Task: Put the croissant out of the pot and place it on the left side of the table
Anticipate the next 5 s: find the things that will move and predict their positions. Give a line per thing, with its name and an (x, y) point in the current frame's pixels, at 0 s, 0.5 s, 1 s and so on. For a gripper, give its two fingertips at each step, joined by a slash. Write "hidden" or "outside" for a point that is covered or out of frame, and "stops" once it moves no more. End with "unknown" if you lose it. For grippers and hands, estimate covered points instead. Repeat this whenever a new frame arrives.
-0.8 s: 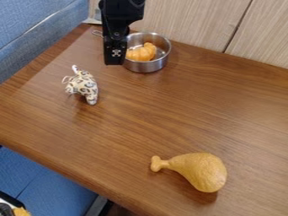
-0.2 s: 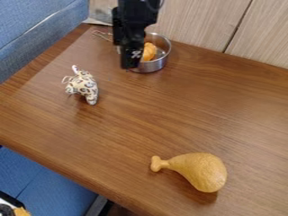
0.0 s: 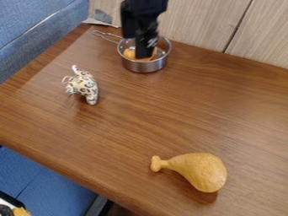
orange toy croissant: (141, 52) (141, 52) (141, 52) (141, 52) (142, 53) (141, 53) (132, 33) (147, 22) (170, 45) (179, 105) (185, 129)
black robot gripper: (129, 37)/(144, 58) (127, 24)/(145, 39) (128, 28)/(146, 42) (134, 44)/(150, 58) (137, 50)/(151, 62) (138, 51)/(151, 61) (129, 31)/(142, 43) (146, 21)/(160, 33) (170, 44)/(184, 57) (179, 104)/(191, 120) (185, 129)/(195, 148)

